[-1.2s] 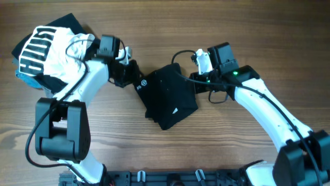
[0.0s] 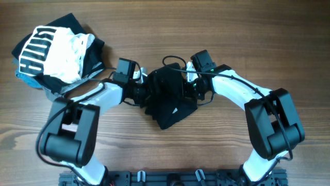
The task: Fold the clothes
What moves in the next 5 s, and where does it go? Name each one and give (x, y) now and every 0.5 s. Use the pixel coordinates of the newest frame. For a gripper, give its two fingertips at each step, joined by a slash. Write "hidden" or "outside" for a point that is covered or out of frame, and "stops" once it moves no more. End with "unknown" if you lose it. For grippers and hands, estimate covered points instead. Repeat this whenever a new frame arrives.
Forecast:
black garment with white logo: (169, 96) (163, 100) (96, 51) (53, 46) (51, 47) stops
robot's left gripper: (156, 99)/(167, 90) (157, 99)/(157, 99) (91, 40)/(92, 40) (38, 58)/(51, 40) (18, 56)/(42, 41) (67, 81)/(102, 85) (66, 85)/(100, 90) stops
robot's right gripper: (176, 97)/(177, 97) (180, 98)/(181, 98) (191, 81)/(193, 81) (192, 82)/(194, 82) (201, 73)/(208, 72) (216, 87)/(245, 72) (215, 87)/(237, 84) (233, 90)/(265, 76) (220, 102)/(250, 90) (214, 105)/(240, 94) (214, 105)/(240, 94)

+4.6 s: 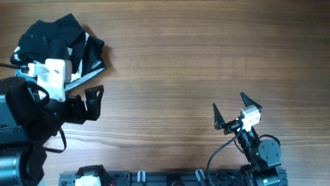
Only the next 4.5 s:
robot's left gripper: (66, 86)/(100, 90) (66, 86)/(100, 90) (66, 83)/(101, 88) (70, 89)/(105, 95) (83, 99)/(113, 103) (92, 98)/(118, 101) stops

